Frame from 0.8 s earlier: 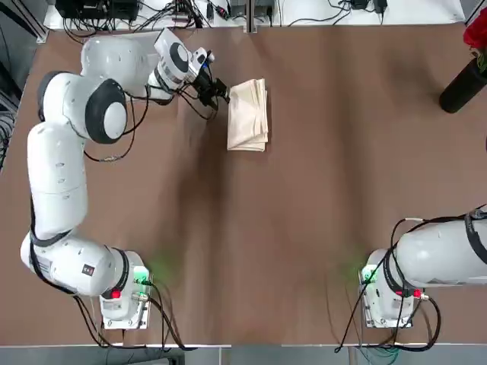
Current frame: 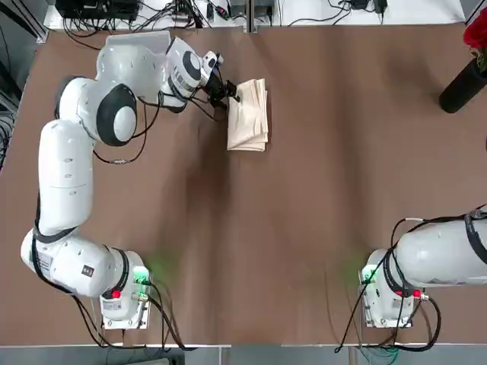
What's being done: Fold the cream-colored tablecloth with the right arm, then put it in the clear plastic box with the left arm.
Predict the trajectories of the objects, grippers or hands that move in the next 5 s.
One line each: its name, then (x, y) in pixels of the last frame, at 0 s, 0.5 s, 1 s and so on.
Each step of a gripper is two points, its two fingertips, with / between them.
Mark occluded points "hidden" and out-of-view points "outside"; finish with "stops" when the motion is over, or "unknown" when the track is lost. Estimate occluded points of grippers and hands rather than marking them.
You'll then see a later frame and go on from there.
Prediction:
cream-colored folded tablecloth: (248, 116) (249, 116) (250, 117) (248, 115) (240, 109) (226, 103) (191, 92) (157, 79) (126, 65) stops
left gripper: (239, 100)/(228, 109) (244, 102)/(232, 109) (245, 102)/(237, 107) (240, 98)/(238, 100) (233, 89)/(231, 91) (221, 80)/(219, 81) (188, 67)/(186, 68) (158, 54)/(155, 56) (129, 41)/(127, 43) (131, 43)/(128, 45) (133, 45)/(130, 46)

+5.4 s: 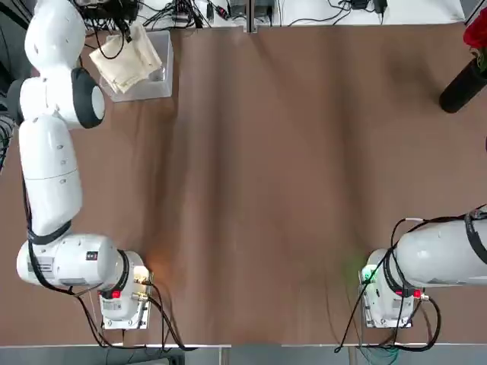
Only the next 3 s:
left gripper: (131, 40)/(129, 42) (135, 37)/(132, 39) (140, 37)/(131, 41) (140, 21)/(127, 27) outside outside outside

